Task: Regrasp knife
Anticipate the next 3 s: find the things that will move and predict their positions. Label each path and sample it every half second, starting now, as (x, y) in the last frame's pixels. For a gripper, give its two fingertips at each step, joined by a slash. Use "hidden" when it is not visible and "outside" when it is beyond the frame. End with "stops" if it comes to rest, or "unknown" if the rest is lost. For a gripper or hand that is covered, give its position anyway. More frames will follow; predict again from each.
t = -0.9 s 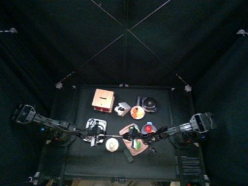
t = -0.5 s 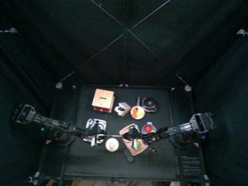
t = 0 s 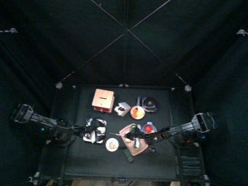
robot's left gripper: (105, 126)/(107, 135) (106, 130)/(105, 141) (110, 130)/(108, 141) (110, 132)/(108, 142) (112, 132)/(110, 141) stops

